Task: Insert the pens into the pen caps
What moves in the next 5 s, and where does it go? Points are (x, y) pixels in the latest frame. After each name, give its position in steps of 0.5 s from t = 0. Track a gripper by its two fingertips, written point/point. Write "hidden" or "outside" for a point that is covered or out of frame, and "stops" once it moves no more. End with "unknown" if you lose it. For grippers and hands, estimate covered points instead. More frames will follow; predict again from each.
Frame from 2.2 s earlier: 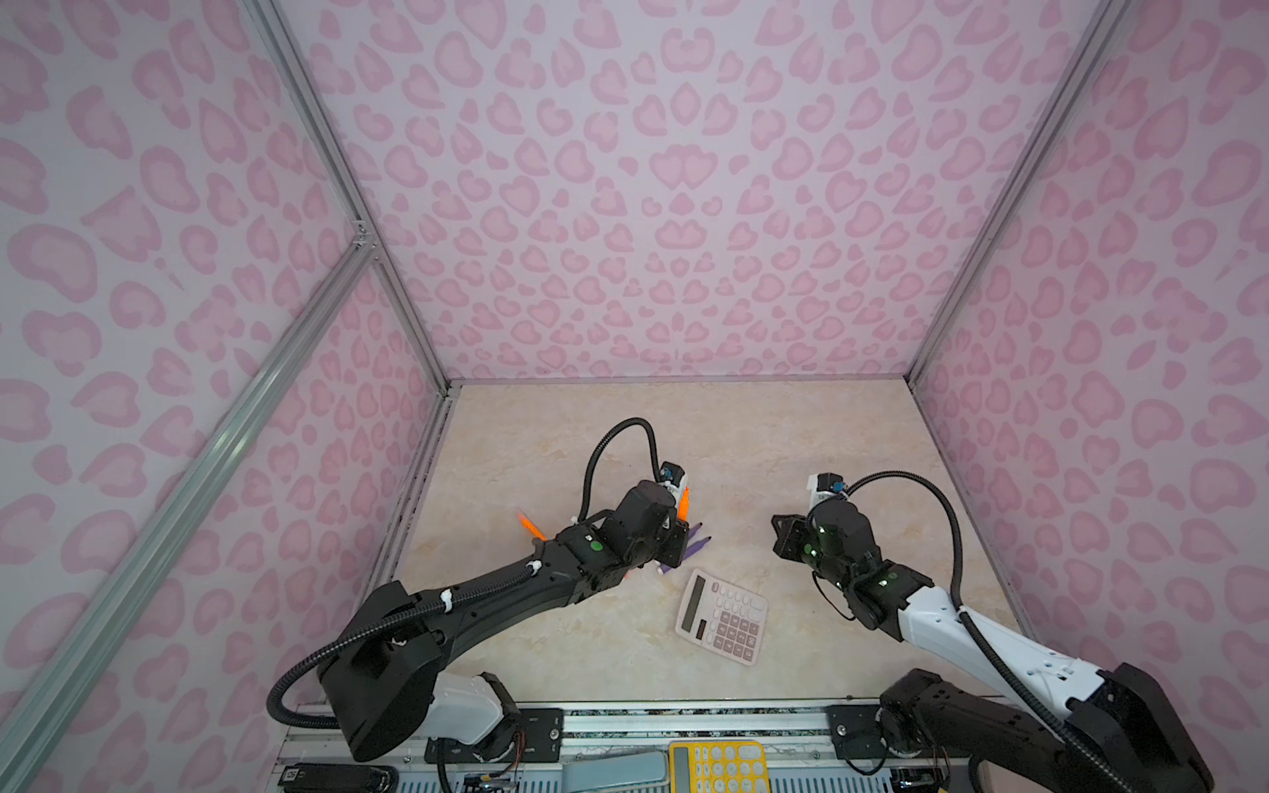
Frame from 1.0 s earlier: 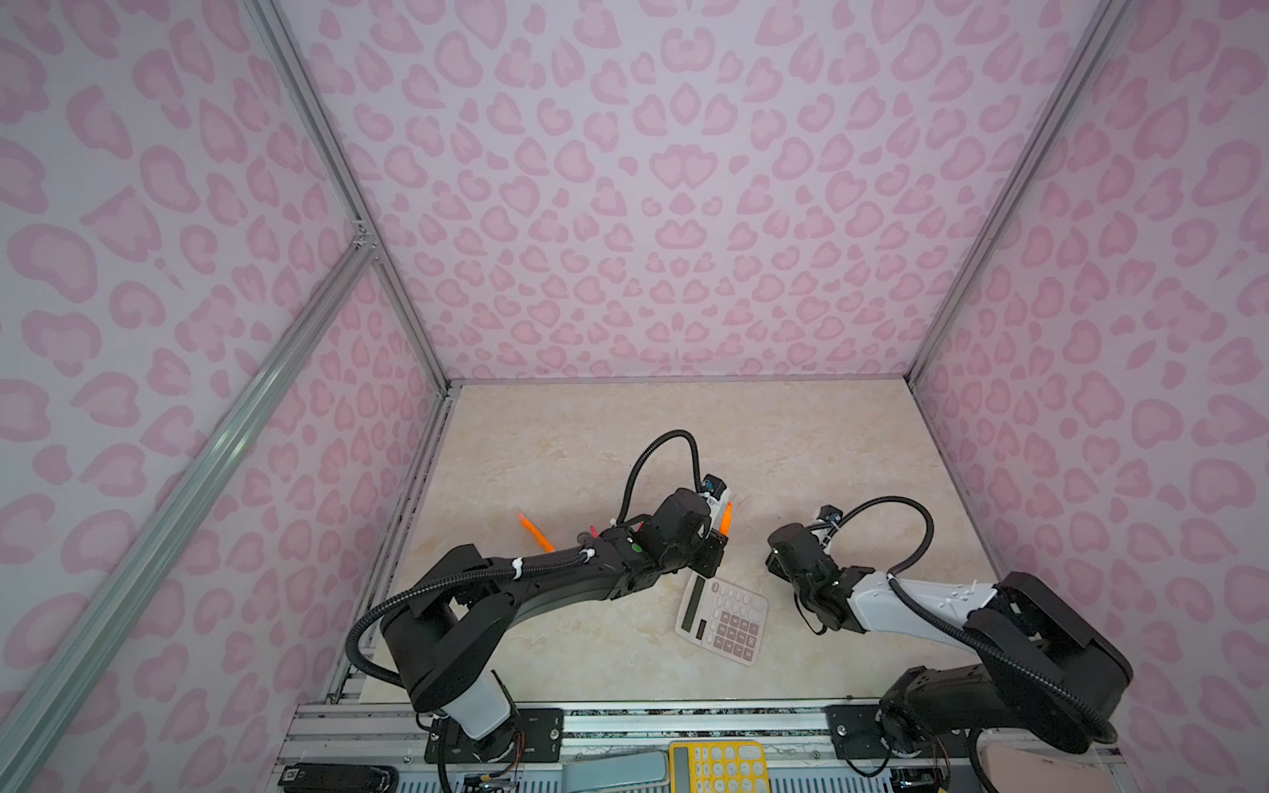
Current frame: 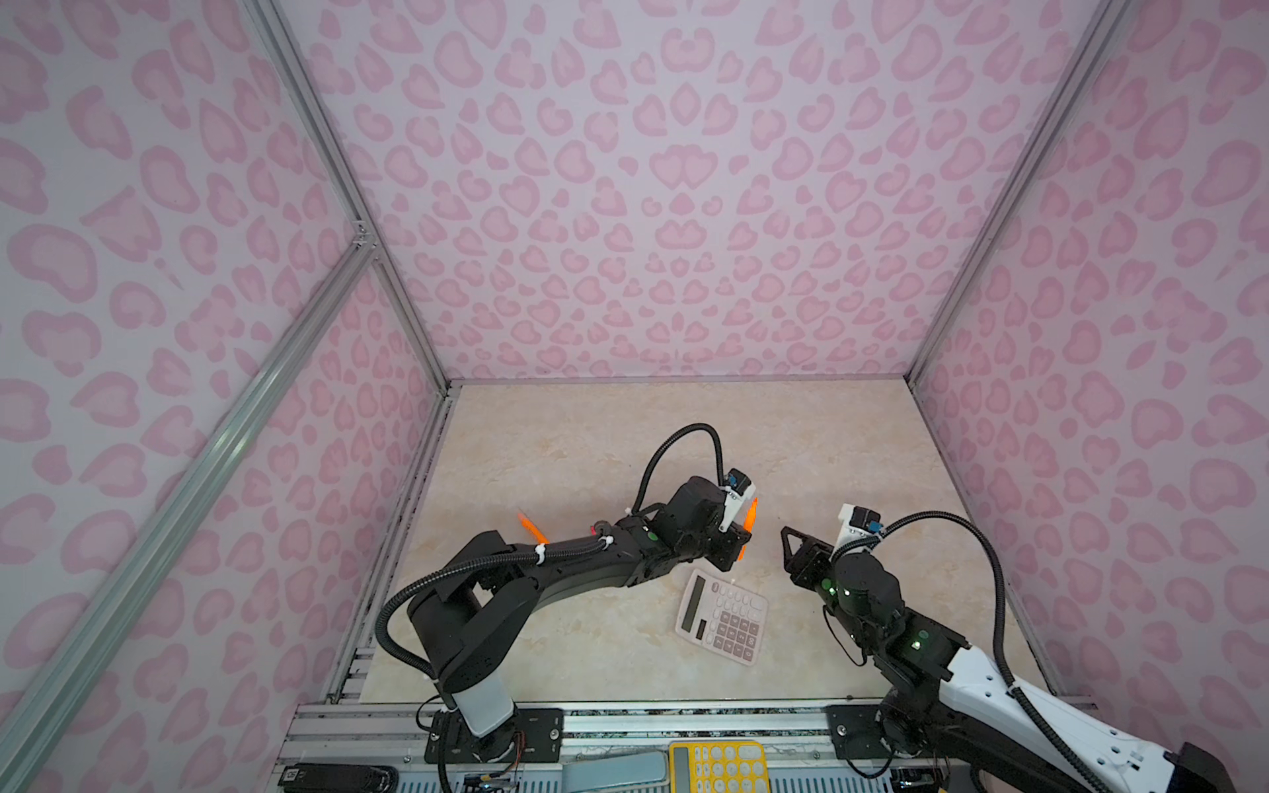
orange pen: (748, 531) (752, 538) (753, 541) (748, 541) (748, 539) (740, 535) (713, 525) (701, 524) (704, 530) (711, 540) (719, 549)
robot's left gripper: (745, 534)/(750, 537) (757, 544)/(761, 548) (754, 543)/(758, 547) (749, 541)/(754, 545) (749, 538)/(758, 546) (738, 522)/(743, 526) (705, 521)/(711, 523) (703, 525)/(708, 528) (702, 525)/(708, 528) (706, 526)/(711, 530) (718, 548)/(723, 552)
robot's right gripper: (784, 530)/(803, 538) (746, 508)/(765, 513) (743, 505)/(756, 509) (746, 509)/(751, 511) (745, 511)/(750, 513) (747, 506)/(772, 516) (779, 528)/(798, 536) (771, 538)/(785, 543) (775, 542)/(785, 545) (783, 547)/(788, 548) (786, 510)/(791, 512)

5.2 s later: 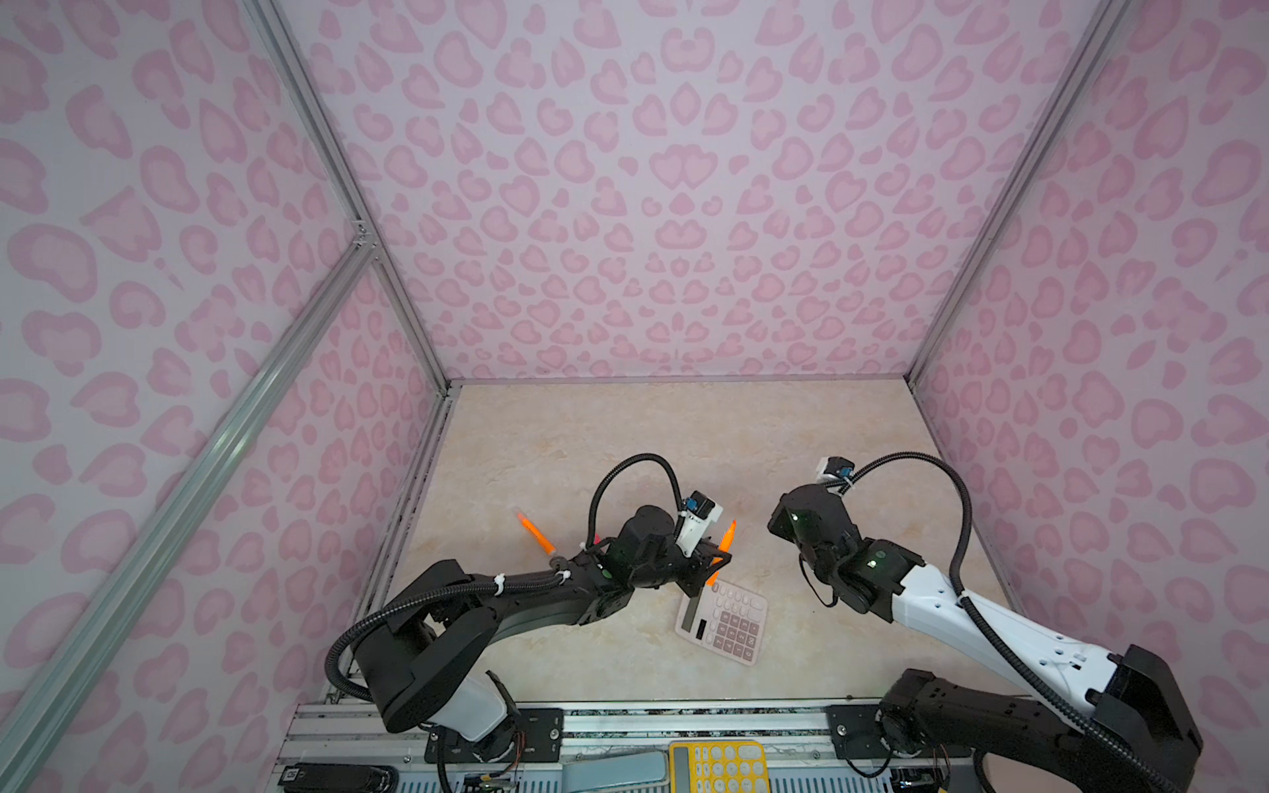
robot's right gripper: (784, 498)/(789, 500) (769, 488)/(774, 490) (754, 492)/(759, 494) (752, 492)/(756, 494) (750, 493)/(755, 495) (750, 503)/(755, 504) (743, 498)/(758, 501) (742, 471)/(759, 476) (734, 471)/(740, 473) (730, 479)/(735, 481) (726, 489)/(732, 490)

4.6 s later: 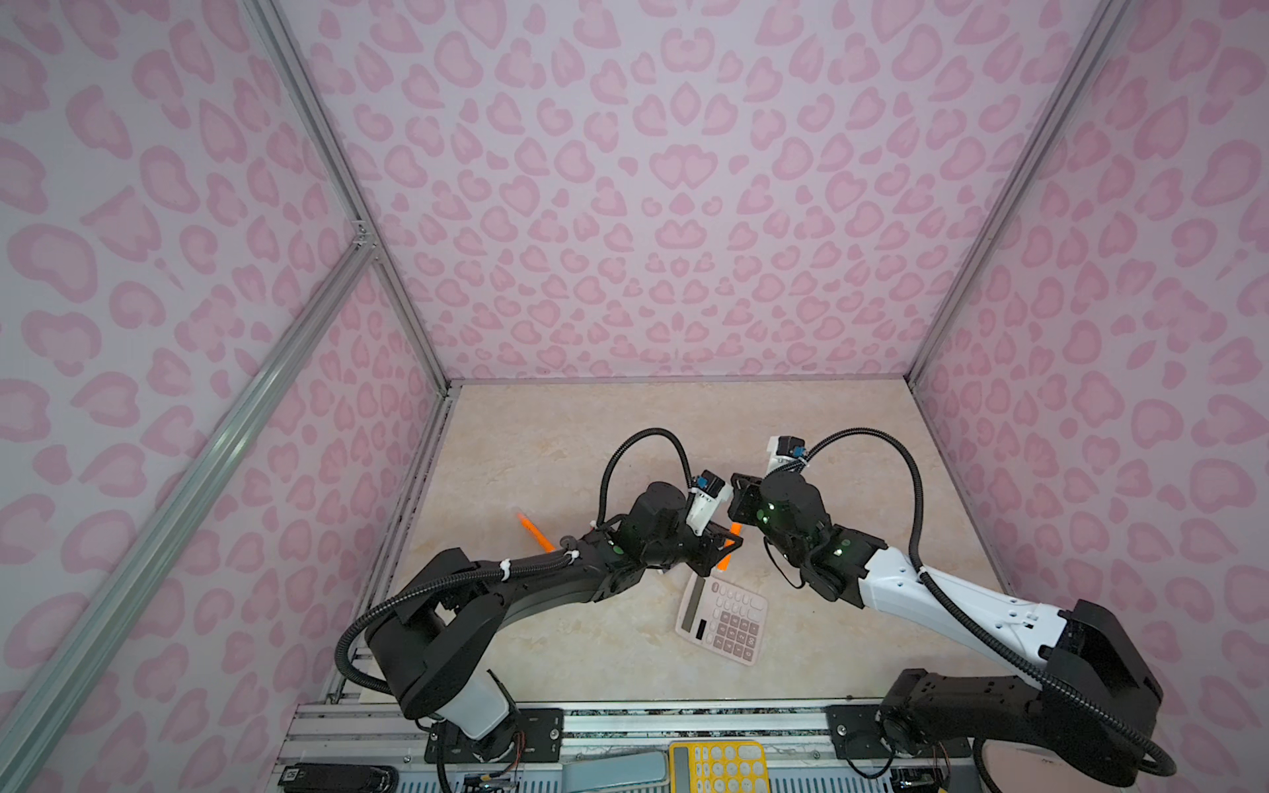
orange pen: (732, 539) (725, 546) (720, 551) hidden hidden hidden (585, 533) hidden hidden (585, 533) (585, 533)
robot's left gripper: (735, 537)/(740, 540) (726, 543)/(731, 547) (723, 542)/(728, 546) (662, 498)/(669, 499) (578, 526)/(585, 524) (581, 526)/(588, 525) (577, 524)/(591, 520) (596, 538)/(615, 536) (598, 554)/(615, 551) (598, 555)/(615, 551) (592, 566)/(610, 563)
robot's right gripper: (731, 478)/(736, 480) (726, 493)/(732, 494) (730, 492)/(734, 494) (755, 476)/(777, 488) (748, 451)/(769, 459) stops

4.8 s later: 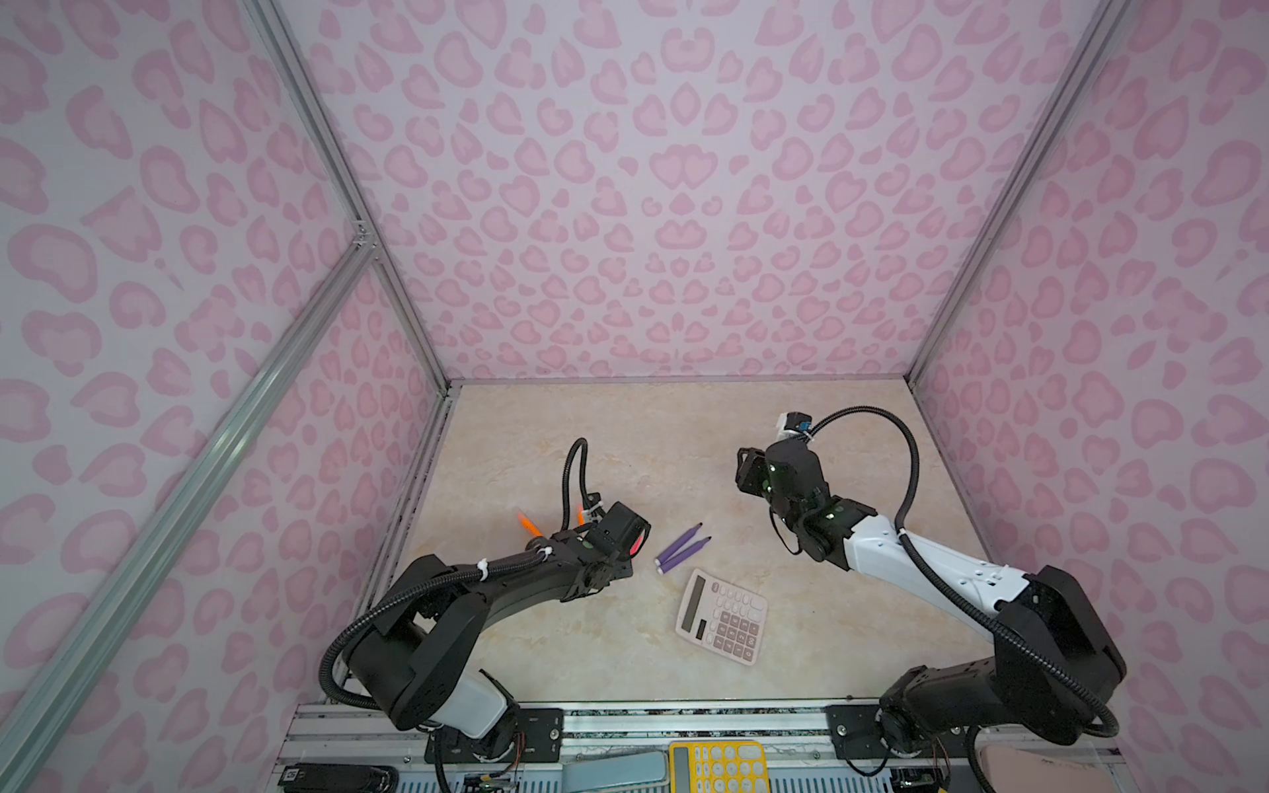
pink pen: hidden hidden hidden hidden (654, 502) (659, 500) (663, 498) (669, 496) (648, 492) (581, 487) (559, 500)
robot's left gripper: (595, 559)/(613, 556) (599, 560)/(613, 557) (606, 557)/(610, 557) (632, 521)/(637, 522) (652, 507)/(657, 508) (658, 504)/(663, 505) (658, 502)/(668, 504) (667, 502)/(673, 504) (656, 495)/(662, 497) (570, 490)/(576, 489) (561, 506)/(567, 505)
robot's right gripper: (740, 451)/(762, 458) (741, 450)/(763, 457) (741, 450)/(762, 457) (674, 470)/(694, 473) (650, 478)/(669, 480) (654, 480)/(659, 481) (657, 482)/(661, 483) (662, 482)/(666, 483) (654, 480)/(672, 484) (659, 464)/(676, 467) (642, 469)/(663, 468)

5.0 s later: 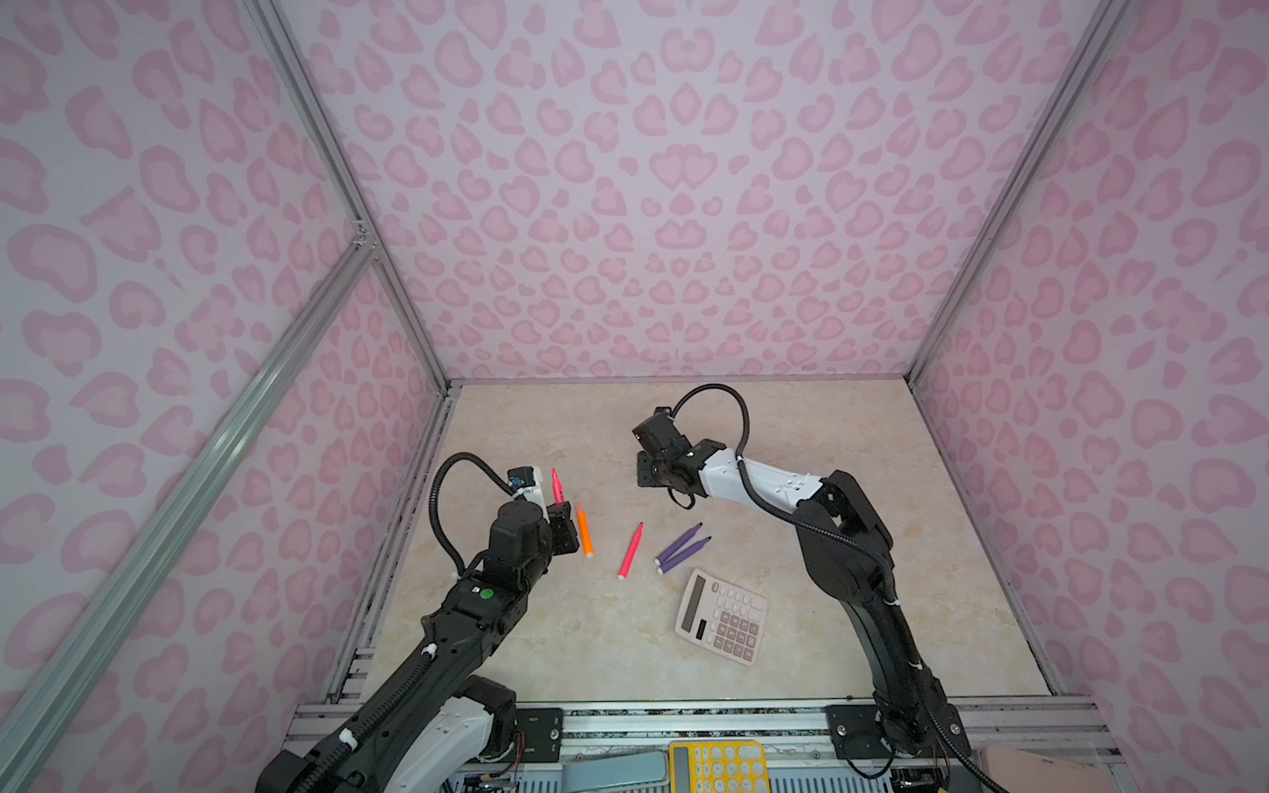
pink pen: (559, 500) (561, 500) (563, 502) (565, 504) (566, 503) (569, 502) (571, 502) (584, 509) (642, 522) (666, 522) (687, 521)
robot's left gripper: (561, 506)/(567, 505) (565, 508)/(571, 507) (566, 510)/(573, 509) (567, 510)/(574, 509) (568, 510)/(574, 509) (571, 508)/(577, 507) (572, 507)/(579, 507) (587, 516)/(593, 516) (646, 530)/(651, 533) (681, 536)/(687, 539) (689, 529)/(694, 532)
robot's right gripper: (642, 467)/(663, 467) (635, 484)/(655, 481) (649, 489)/(661, 487) (644, 488)/(656, 486) (644, 482)/(660, 480) (645, 480)/(653, 479) (644, 479)/(651, 478) (665, 474)/(670, 473) (708, 461)/(713, 461) (723, 459)/(728, 460) (706, 465)/(711, 466)

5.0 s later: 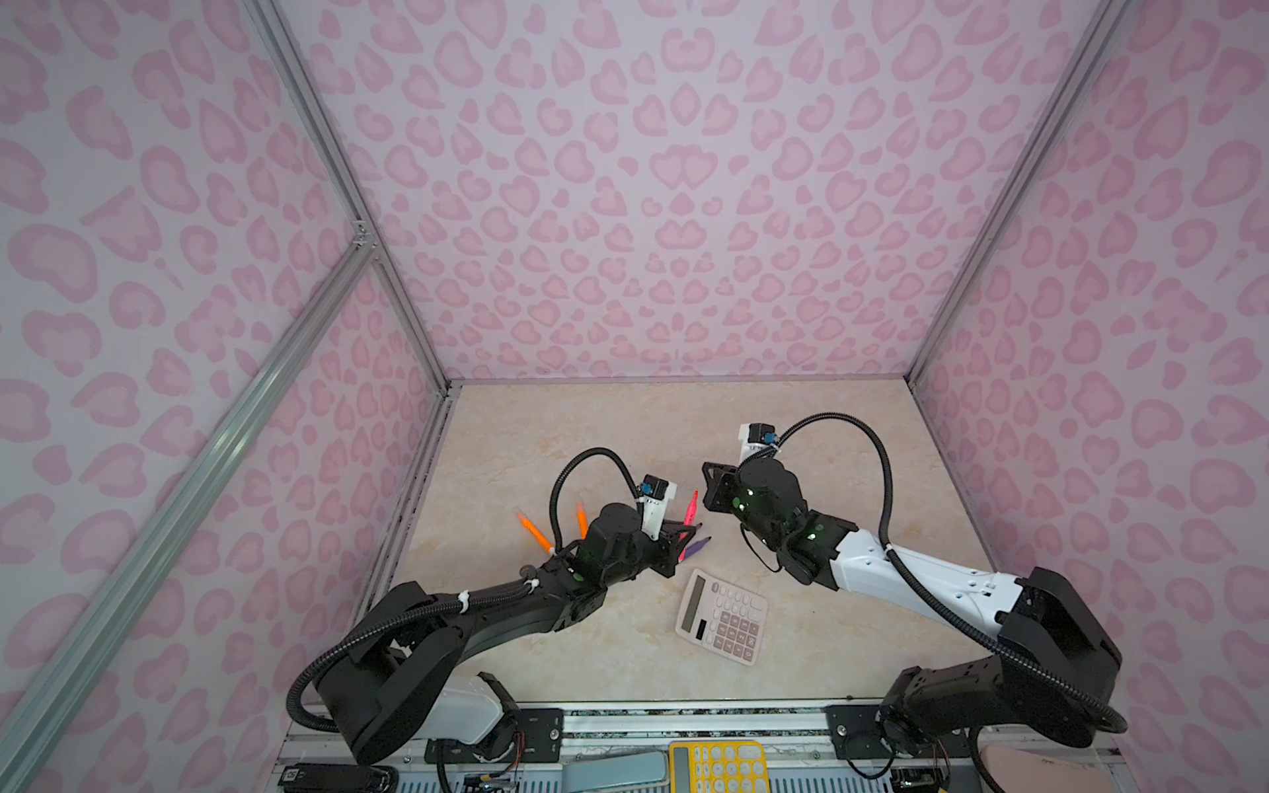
pink pen: (688, 521) (689, 519) (687, 515) (682, 511) (678, 508) (674, 502) (667, 488) (684, 513) (686, 517) (686, 515) (674, 507)
robot's left gripper: (689, 528)/(695, 531) (691, 525)/(697, 527) (690, 514)/(696, 516) (689, 505)/(695, 507) (679, 504)/(684, 506) (677, 501)/(681, 503) (667, 485)/(672, 487) (685, 512)/(691, 515) (688, 515)/(694, 518) (687, 513)/(693, 516) (672, 502)/(678, 505)
robot's right gripper: (705, 466)/(710, 467) (697, 469)/(701, 470) (692, 471)/(697, 471) (691, 467)/(696, 468) (683, 466)/(687, 467) (690, 470)/(693, 470) (689, 472)/(698, 471) (688, 454)/(702, 454) (681, 457)/(695, 458) (684, 459)/(688, 459) (671, 453)/(675, 454)

